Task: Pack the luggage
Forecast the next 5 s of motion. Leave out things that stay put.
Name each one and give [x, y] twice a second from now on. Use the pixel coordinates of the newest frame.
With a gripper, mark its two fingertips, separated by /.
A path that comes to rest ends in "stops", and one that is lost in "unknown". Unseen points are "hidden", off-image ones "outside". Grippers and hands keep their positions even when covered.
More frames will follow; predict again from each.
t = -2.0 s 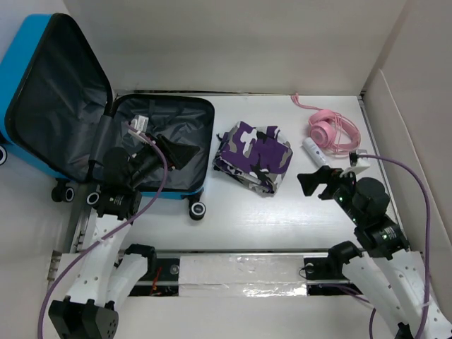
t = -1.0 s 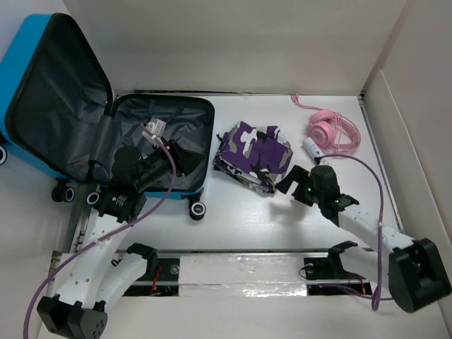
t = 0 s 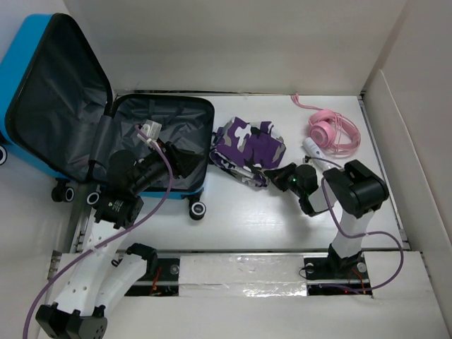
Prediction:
purple camouflage garment: [248, 151] [257, 150] [258, 133] [182, 90] [185, 140] [188, 151] [192, 153] stops
white bottle: [317, 155] [317, 155] hidden hidden [317, 155] [317, 155] [317, 155] [317, 155] [314, 155] [294, 154] [256, 136]
robot's left gripper: [195, 152]/[204, 156] [195, 152]/[203, 155] [192, 149]/[201, 153] [172, 140]/[182, 145] [173, 148]/[183, 152] [175, 149]/[185, 151] [184, 150]/[186, 150] [191, 154]/[195, 155] [190, 154]/[194, 155] [184, 153]/[196, 157] [174, 154]/[192, 160]
robot's right gripper: [265, 172]/[265, 172] [270, 152]/[270, 152] [264, 114]/[264, 114] [173, 68]/[173, 68] [184, 160]/[191, 160] [192, 129]/[209, 128] [302, 130]/[303, 131] [316, 152]/[334, 158] [305, 152]/[323, 157] [292, 160]/[302, 161] [253, 142]/[264, 140]

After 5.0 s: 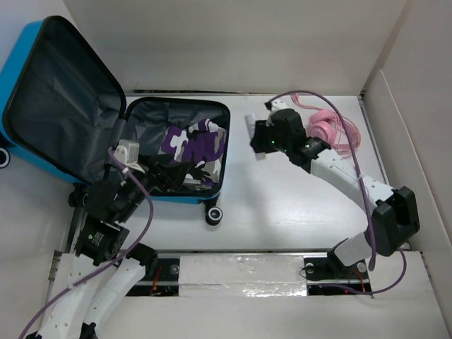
white bottle: [256, 136] [191, 155] [182, 158] stops
pink headphones with cable: [333, 131] [333, 131] [332, 131] [331, 133] [328, 136] [316, 142] [268, 126] [187, 116] [153, 106] [157, 130] [159, 139]
robot's left gripper: [174, 154]/[192, 160] [165, 151]/[184, 158] [167, 152]/[186, 159] [168, 152]/[187, 160] [168, 152]/[187, 160] [168, 152]/[187, 160] [167, 152]/[186, 159] [162, 152]/[181, 157] [151, 153]/[170, 156] stops
robot's right gripper: [253, 142]/[264, 140] [191, 151]/[208, 145] [326, 103]/[345, 114] [315, 123]/[335, 131] [312, 129]/[329, 132] [300, 136]/[307, 138] [247, 117]/[254, 116] [167, 111]/[173, 109] [137, 100]/[142, 98] [161, 126]/[180, 122] [240, 135]/[248, 135]

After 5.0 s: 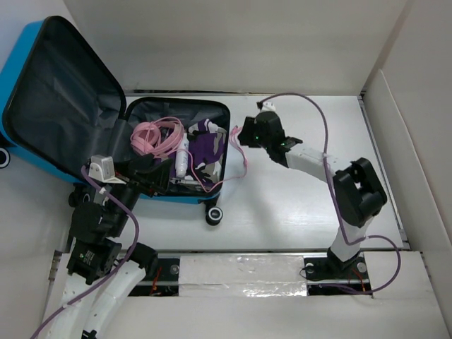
robot's left gripper: [154, 153]/[173, 157] [157, 152]/[176, 157] [157, 152]/[176, 157] [157, 152]/[175, 157] [154, 152]/[172, 156] [156, 143]/[160, 143] [126, 131]/[130, 128] [62, 159]/[73, 144] [38, 165]/[55, 144] [36, 161]/[50, 146] [40, 154]/[48, 147]
robot's right gripper: [240, 135]/[248, 135] [241, 166]/[250, 166] [252, 162]/[252, 162] [218, 92]/[218, 92] [162, 129]/[164, 128] [195, 130]/[199, 129] [244, 155]/[244, 155] [259, 155]/[259, 155] [260, 158]/[260, 158] [258, 160]/[258, 160] [256, 162]/[256, 162]

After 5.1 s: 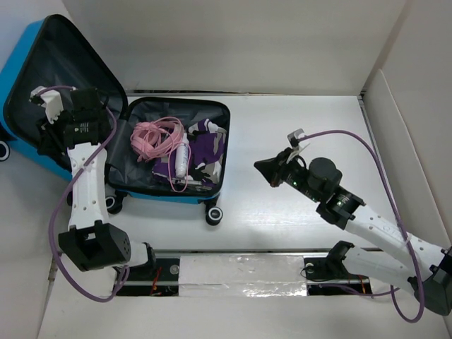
blue suitcase with fish print: [112, 123] [130, 125] [150, 131] [154, 140] [157, 144] [160, 146] [163, 148] [166, 148] [171, 148] [172, 148] [177, 148]
robot's left gripper: [40, 151]/[44, 147] [89, 133]/[92, 131] [144, 148]/[163, 146] [204, 180]/[216, 192] [212, 149]/[218, 162] [120, 110]/[126, 105] [82, 138]/[89, 132] [98, 140]/[104, 134] [144, 121]/[151, 116] [92, 103]/[98, 96] [115, 135]/[122, 131]
robot's right gripper: [255, 162]/[255, 162] [250, 166]/[250, 166] [252, 165]/[253, 164] [253, 157]/[261, 155] [262, 144]/[262, 144] [241, 161]/[247, 158] [242, 165]/[244, 164] [240, 169]/[245, 168] [243, 165]/[246, 164] [247, 168]/[247, 168] [248, 165]/[248, 165]

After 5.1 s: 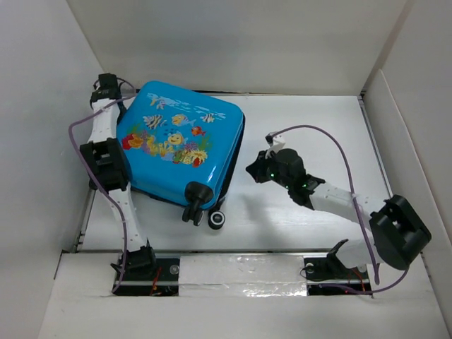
blue suitcase with fish print: [179, 148] [206, 151] [220, 158] [223, 157] [223, 157] [225, 156] [225, 146] [217, 137] [207, 138] stops
robot's left gripper: [119, 128]/[127, 125] [157, 105]/[165, 103] [189, 88]/[212, 83] [120, 72]/[123, 70] [138, 169]/[140, 167] [157, 190]/[159, 188] [168, 160]/[170, 158] [195, 94]/[199, 91] [135, 87]/[139, 84] [147, 173]/[149, 171] [159, 182]/[161, 179]
robot's right gripper: [246, 168]/[246, 168] [241, 187]/[241, 187] [224, 215]/[235, 210] [272, 163]/[272, 163] [306, 126]/[307, 127] [294, 138]/[298, 140] [292, 145]/[296, 146] [241, 194]/[244, 193] [264, 167]/[264, 167] [291, 122]/[292, 123] [272, 131]/[273, 131]

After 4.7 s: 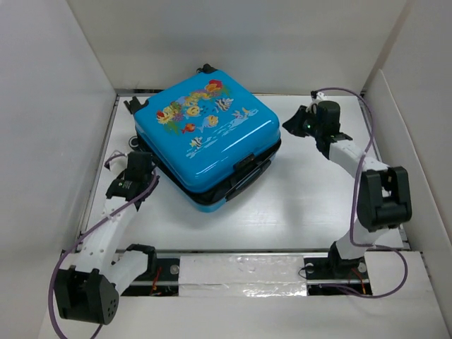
blue suitcase with fish print: [207, 138] [211, 137] [215, 136] [220, 137] [217, 136] [217, 136] [217, 136] [216, 136] [216, 135] [218, 135] [221, 134]
robot's left gripper: [150, 184]/[152, 182] [160, 177]/[162, 174] [152, 149]/[154, 146] [140, 131]/[151, 113] [170, 152]/[172, 151] [250, 109]/[253, 109] [221, 183]/[224, 184] [208, 210]/[214, 210] [211, 206]/[217, 206] [195, 198]/[209, 194] [186, 200]/[197, 194]
robot's right gripper: [284, 124]/[284, 124] [271, 134]/[272, 134] [265, 167]/[266, 167] [247, 200]/[249, 200] [275, 179]/[275, 179] [259, 192]/[264, 186] [263, 185]/[266, 181] [252, 191]/[257, 183] [250, 185]/[251, 184] [257, 181]/[257, 181] [267, 178]/[267, 178]

